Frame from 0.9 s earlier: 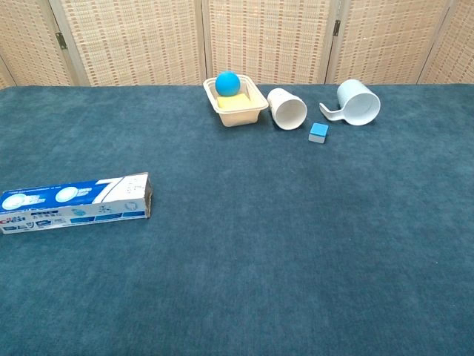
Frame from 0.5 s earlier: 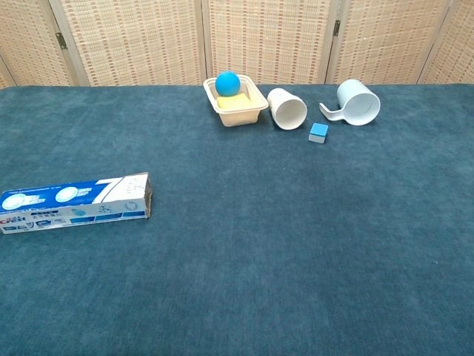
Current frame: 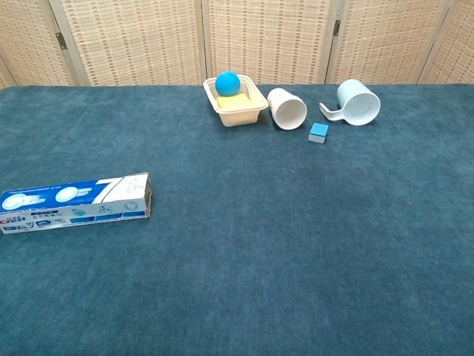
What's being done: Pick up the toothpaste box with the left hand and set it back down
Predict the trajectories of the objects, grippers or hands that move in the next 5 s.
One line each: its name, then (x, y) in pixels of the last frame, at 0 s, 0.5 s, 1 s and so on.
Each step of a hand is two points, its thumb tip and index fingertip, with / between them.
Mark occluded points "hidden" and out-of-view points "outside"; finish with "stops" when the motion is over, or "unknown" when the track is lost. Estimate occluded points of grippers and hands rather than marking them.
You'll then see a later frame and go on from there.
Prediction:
blue and white toothpaste box: (76, 203) (76, 203) (78, 201) (77, 202) (73, 198) (63, 177) (51, 149) (41, 122) (27, 104) (18, 101) (28, 108)
toothpaste tube: hidden hidden hidden hidden hidden hidden (87, 170) (88, 165) (89, 165) (84, 179) (81, 187)
left robot hand: outside (0, 220)/(20, 176) (8, 218)/(31, 183) (11, 216)/(28, 186) (4, 208)/(20, 180) (0, 177)/(8, 148) outside outside outside outside outside

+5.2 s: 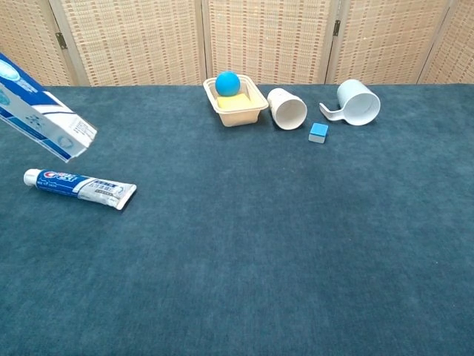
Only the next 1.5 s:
blue and white toothpaste box: (37, 113) (48, 163) (46, 179) (46, 204)

